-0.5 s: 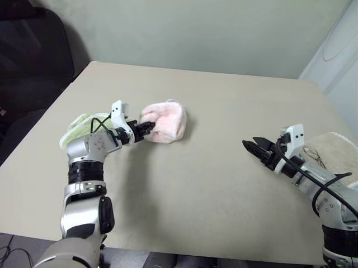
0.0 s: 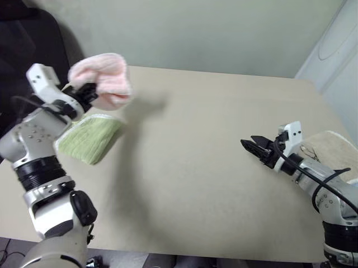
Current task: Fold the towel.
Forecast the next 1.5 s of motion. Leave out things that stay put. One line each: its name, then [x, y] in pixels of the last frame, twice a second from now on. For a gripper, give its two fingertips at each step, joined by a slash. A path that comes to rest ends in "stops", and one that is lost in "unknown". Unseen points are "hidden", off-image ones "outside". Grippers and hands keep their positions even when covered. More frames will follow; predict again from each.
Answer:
pink towel: [101, 81] [68, 116] [69, 122] [65, 128]
left gripper: [97, 85]/[97, 92] [65, 123]/[73, 127] [77, 123]/[71, 137] [64, 132]/[54, 158]
right gripper: [241, 140]/[251, 136] [232, 135]/[242, 131] [230, 138]/[240, 133] [226, 139]/[235, 134]

